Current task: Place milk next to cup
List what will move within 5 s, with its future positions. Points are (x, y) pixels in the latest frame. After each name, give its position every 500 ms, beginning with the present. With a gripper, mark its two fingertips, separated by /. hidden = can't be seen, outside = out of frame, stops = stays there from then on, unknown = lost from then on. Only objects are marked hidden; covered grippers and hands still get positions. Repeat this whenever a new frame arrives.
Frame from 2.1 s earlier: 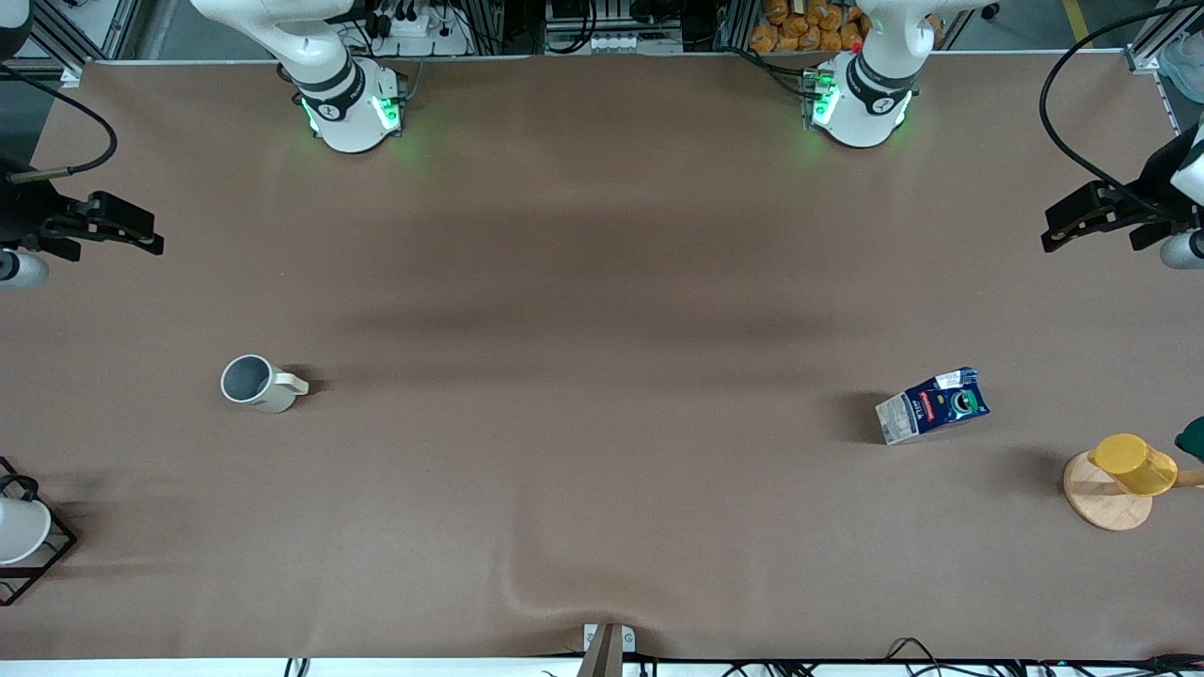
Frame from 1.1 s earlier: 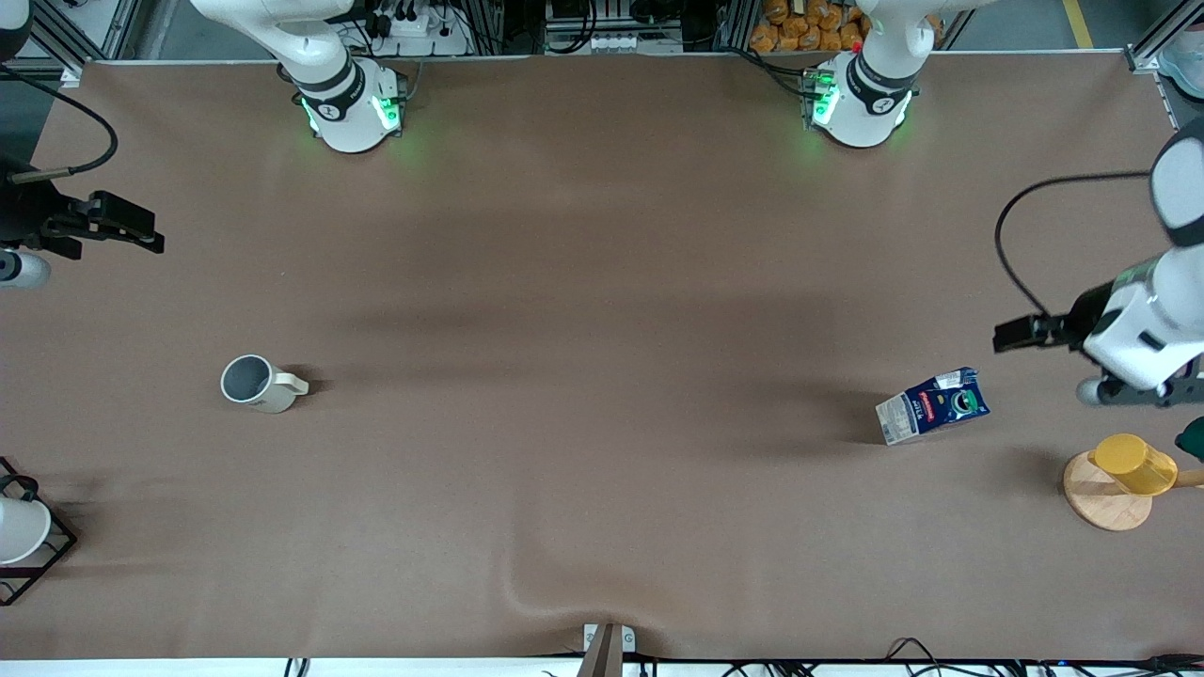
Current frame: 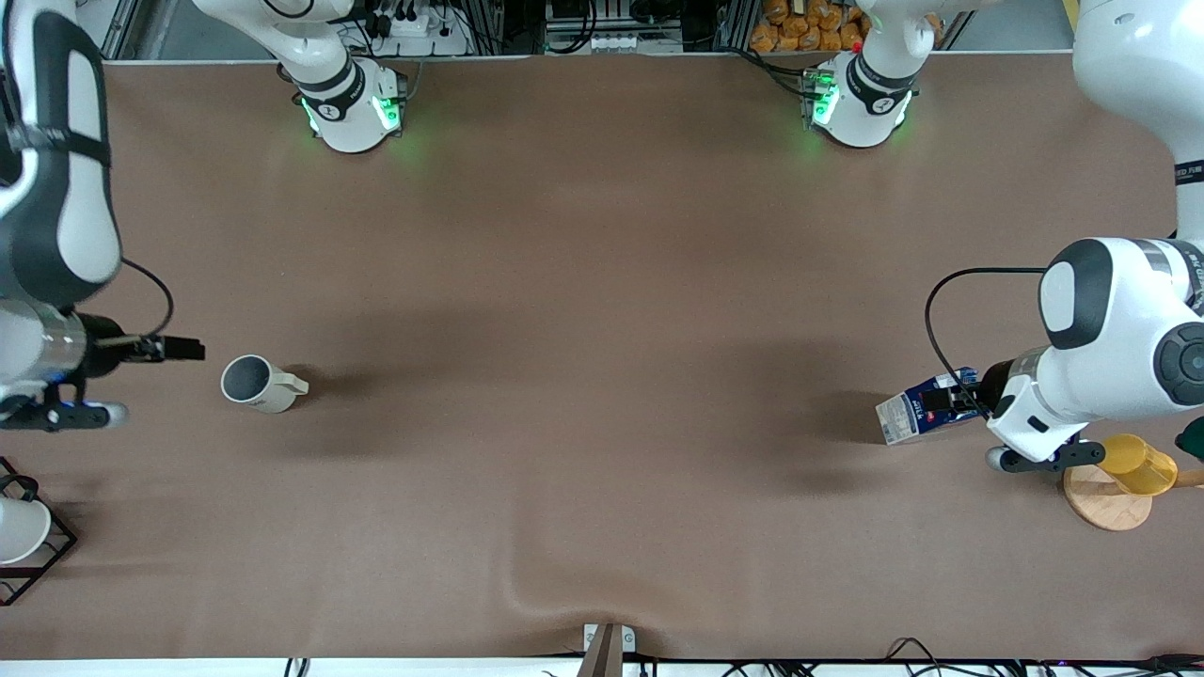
grey mug: (262, 384) (262, 384) (262, 384) (262, 384) (262, 384) (257, 386) (265, 384) (294, 375) (350, 362) (416, 348) (491, 358)
blue and white milk carton: (933, 406) (933, 406) (933, 406) (933, 406) (931, 408) (919, 409) (909, 407) (905, 400) stops
robot's left gripper: (928, 406)/(986, 399) (930, 406)/(987, 399) (928, 407)/(981, 399) (933, 407)/(973, 400) (938, 406)/(965, 401) (929, 407)/(958, 403) (905, 400)/(934, 399) (908, 390)/(939, 389) stops
robot's right gripper: (139, 354)/(201, 353) (182, 389)/(238, 382) (224, 387)/(277, 377) (250, 383)/(299, 368) (252, 388)/(299, 369) (261, 383)/(277, 374) (261, 383)/(277, 374) (283, 372)/(301, 366) (375, 349)/(395, 348) (432, 338)/(451, 343) (510, 344)/(527, 353)

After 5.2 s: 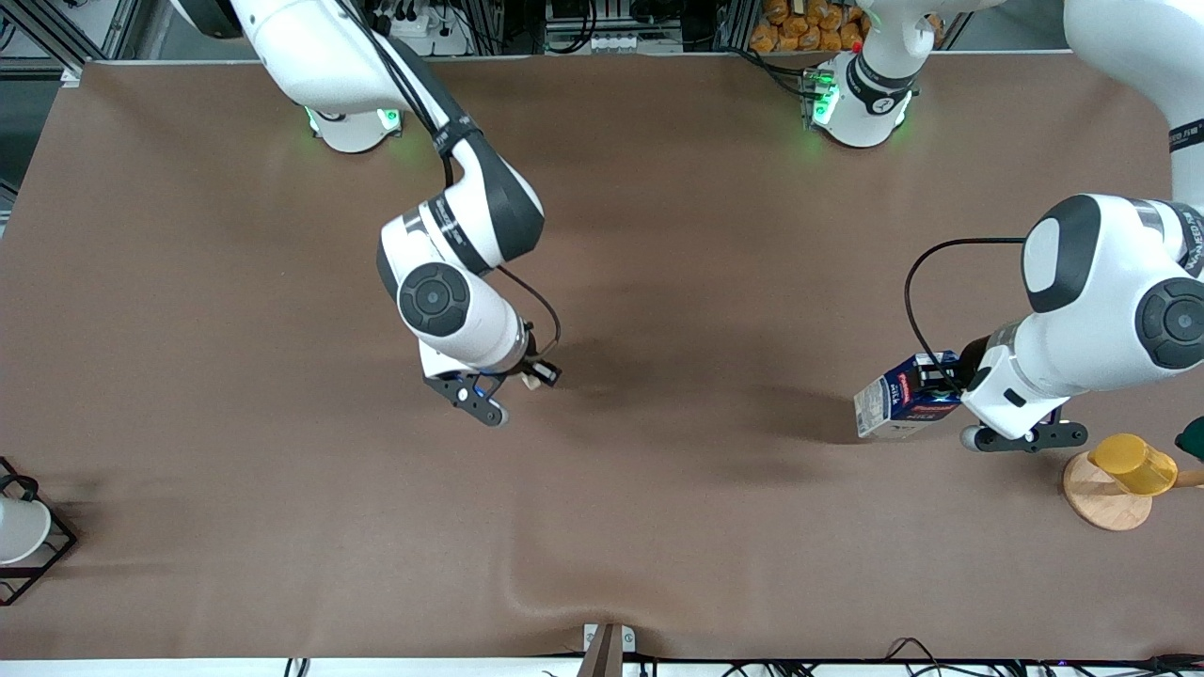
grey mug: (515, 365) (546, 387) (593, 372) (613, 362) stops
blue and white milk carton: (909, 395) (910, 393) (909, 393) (907, 393) (866, 377) (791, 348) (727, 326) (663, 303) (631, 295) (617, 295) (612, 295)
robot's left gripper: (915, 388)/(947, 386) (917, 387)/(948, 384) (916, 387)/(947, 385) (914, 387)/(945, 384) (877, 376)/(908, 373) (768, 331)/(799, 329) (682, 299)/(712, 294) (638, 281)/(667, 277) (612, 279)/(641, 276) (605, 288)/(634, 285) (598, 292)/(629, 289)
robot's right gripper: (526, 359)/(542, 369) (559, 392)/(572, 405) (622, 370)/(633, 383) (623, 365)/(642, 389) (624, 344)/(656, 383) (545, 341)/(584, 382) (370, 335)/(420, 357) (146, 284)/(209, 281) (22, 235)/(101, 224) (27, 222)/(105, 220) (11, 209)/(90, 212)

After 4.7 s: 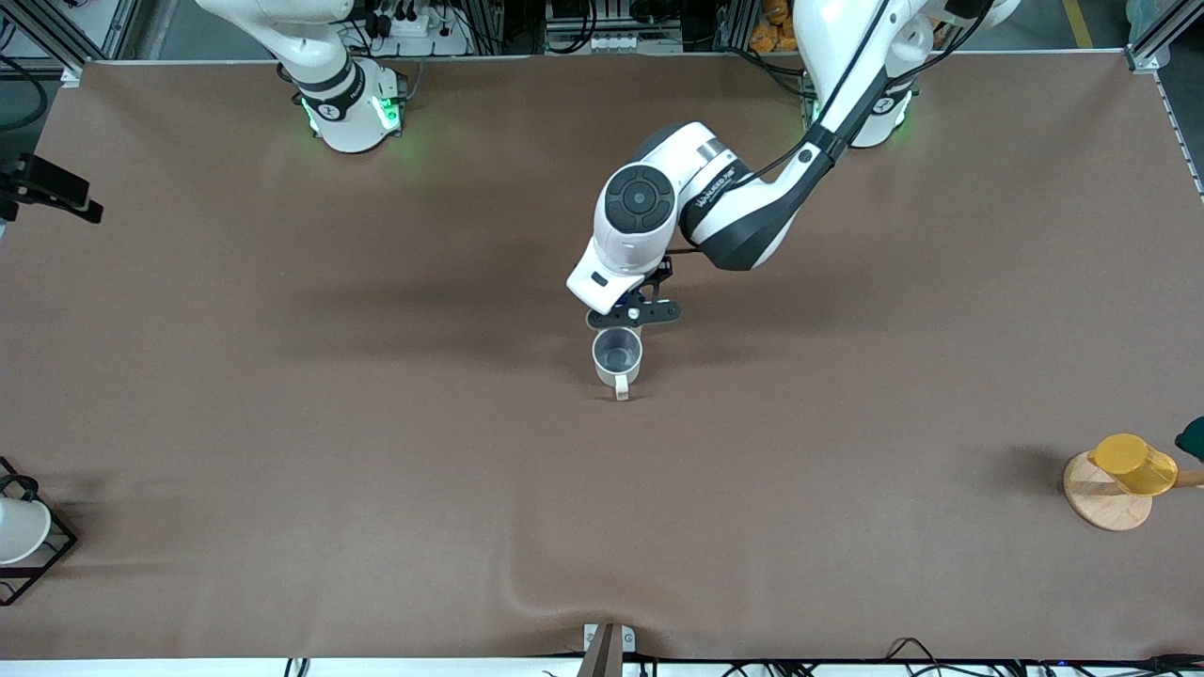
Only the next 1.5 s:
robot's left gripper: (603, 290)/(632, 287) (593, 293)/(632, 290) (577, 294)/(634, 289) (741, 324)/(809, 308)
robot's right gripper: (21, 214)/(99, 216) (7, 209)/(86, 212) (0, 208)/(79, 213) outside/(76, 214)

